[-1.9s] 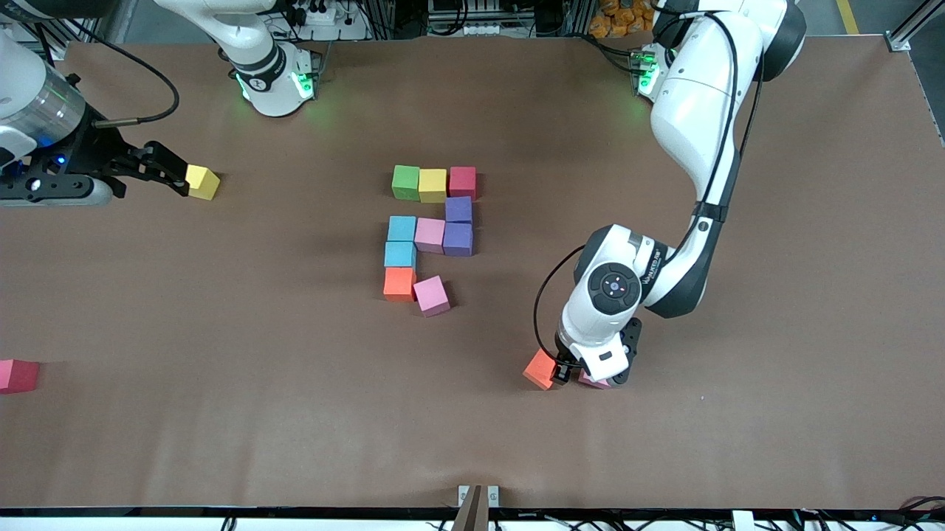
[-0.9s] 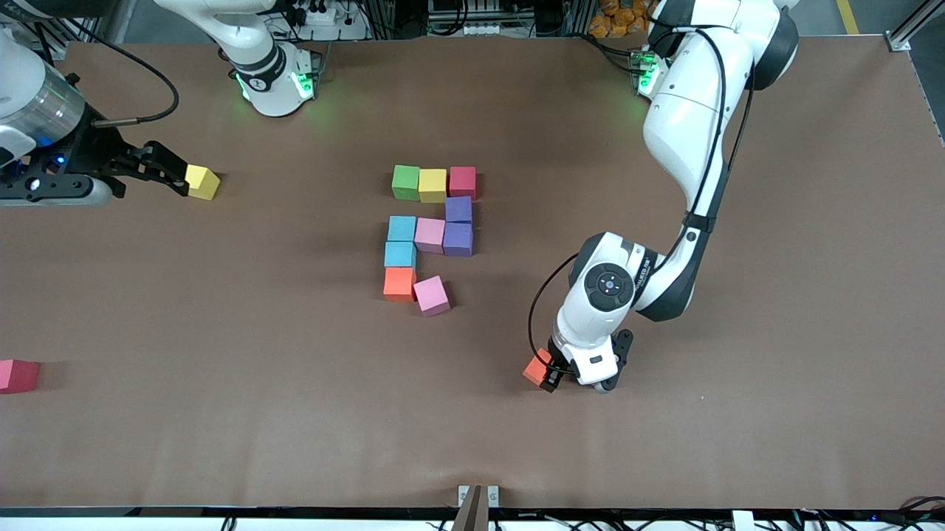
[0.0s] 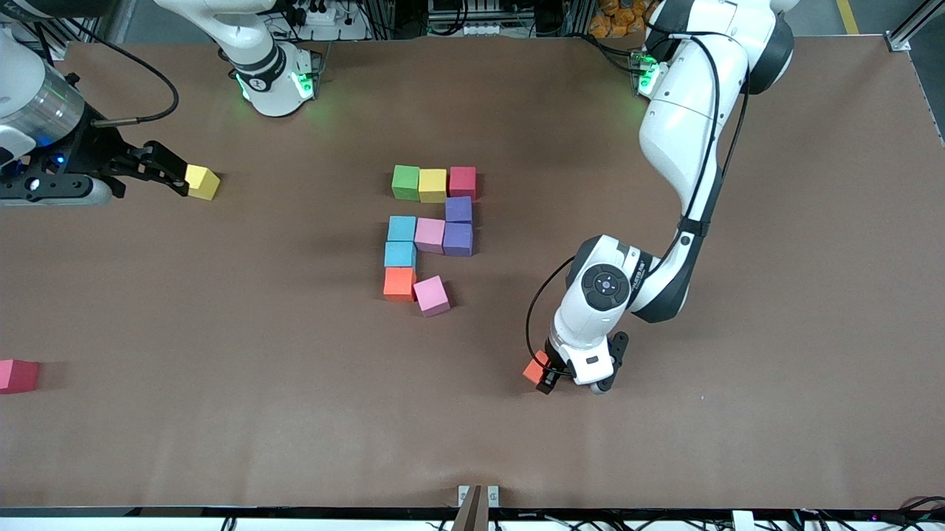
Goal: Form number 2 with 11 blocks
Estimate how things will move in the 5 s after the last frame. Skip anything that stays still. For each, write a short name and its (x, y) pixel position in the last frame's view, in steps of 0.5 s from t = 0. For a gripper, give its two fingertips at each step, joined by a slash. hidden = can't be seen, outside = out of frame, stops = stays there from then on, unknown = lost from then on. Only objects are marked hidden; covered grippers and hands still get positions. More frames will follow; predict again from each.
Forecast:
robot's left gripper: (543, 387)/(555, 360) (546, 389)/(557, 362) (542, 389)/(553, 362) (543, 396)/(550, 367) (544, 397)/(550, 368) (554, 391)/(561, 361) (583, 386)/(587, 355) (602, 384)/(605, 353) stops

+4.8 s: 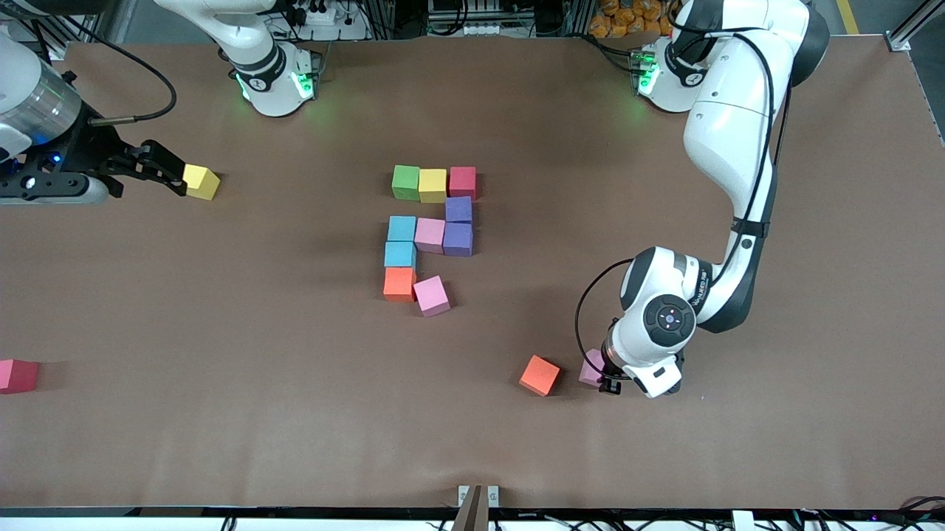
robot's left gripper: (602, 382)/(606, 350) (607, 392)/(610, 361) (608, 399)/(610, 367) (625, 408)/(625, 375) (637, 407)/(629, 373) (663, 399)/(640, 372) (688, 392)/(660, 369) (686, 393)/(657, 371) (676, 396)/(645, 372) (671, 401)/(639, 377) (663, 404)/(631, 379)

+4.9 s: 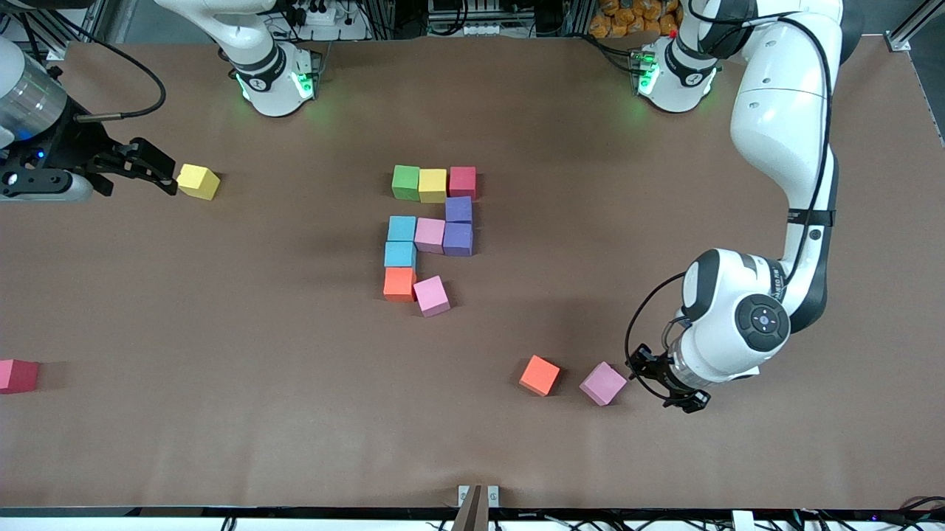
pink block: (602, 383) (602, 383) (602, 383) (602, 383) (602, 383) (602, 383) (598, 383) (587, 378) (552, 357) (508, 329) (489, 309)
orange block: (539, 375) (539, 375) (539, 375) (539, 375) (539, 375) (539, 375) (539, 375) (539, 375) (518, 368) (481, 355) (481, 355)
robot's left gripper: (665, 403)/(633, 378) (638, 404)/(607, 378) (617, 398)/(590, 372) (617, 396)/(590, 371) (620, 396)/(593, 370) (618, 396)/(592, 369) (611, 393)/(593, 371) (604, 394)/(589, 371) (551, 363)/(542, 340) (513, 340)/(508, 317) (491, 321)/(489, 298)

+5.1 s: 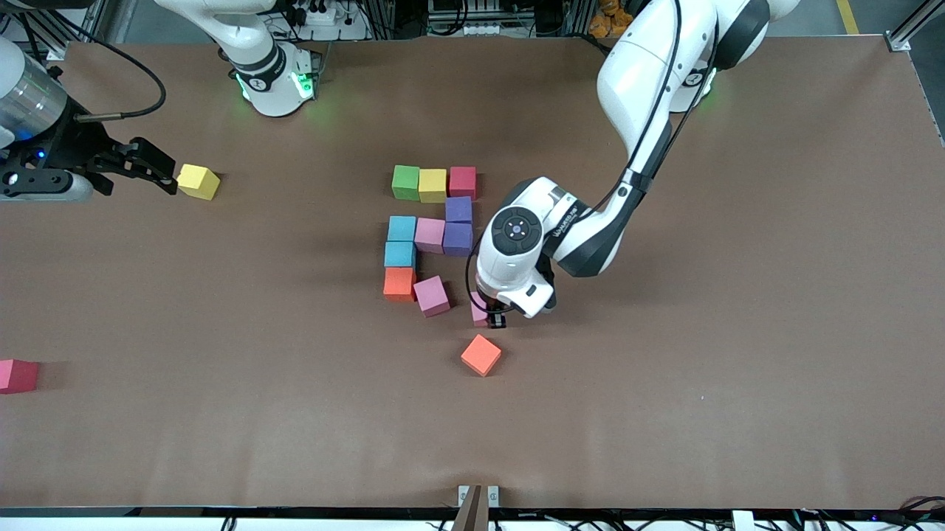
pink block: (487, 307) (484, 300) (469, 294) (461, 294) (457, 297) stops
robot's left gripper: (490, 319)/(487, 296) (487, 313)/(486, 290) (468, 302)/(471, 280) (460, 303)/(465, 282) (455, 308)/(459, 287) (454, 309)/(457, 288) (451, 309)/(454, 280) (451, 307)/(455, 277) (477, 309)/(484, 276) (624, 372)/(625, 331) (733, 352)/(742, 310)
robot's right gripper: (114, 189)/(173, 189) (111, 189)/(170, 189) (108, 189)/(168, 189) (105, 189)/(164, 190) (104, 189)/(164, 190) (104, 189)/(164, 190) (104, 189)/(164, 190) (104, 189)/(164, 190) (104, 189)/(164, 190) (99, 188)/(160, 189) (90, 186)/(151, 188)

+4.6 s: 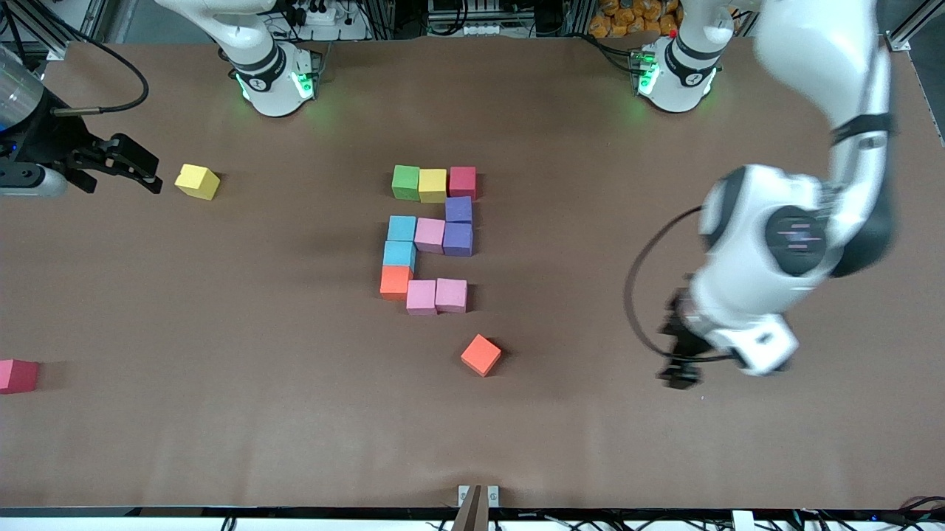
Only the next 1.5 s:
robot's left gripper: (661, 377)/(662, 335) (742, 339)/(754, 298) (734, 258)/(760, 226) (771, 215)/(814, 198)

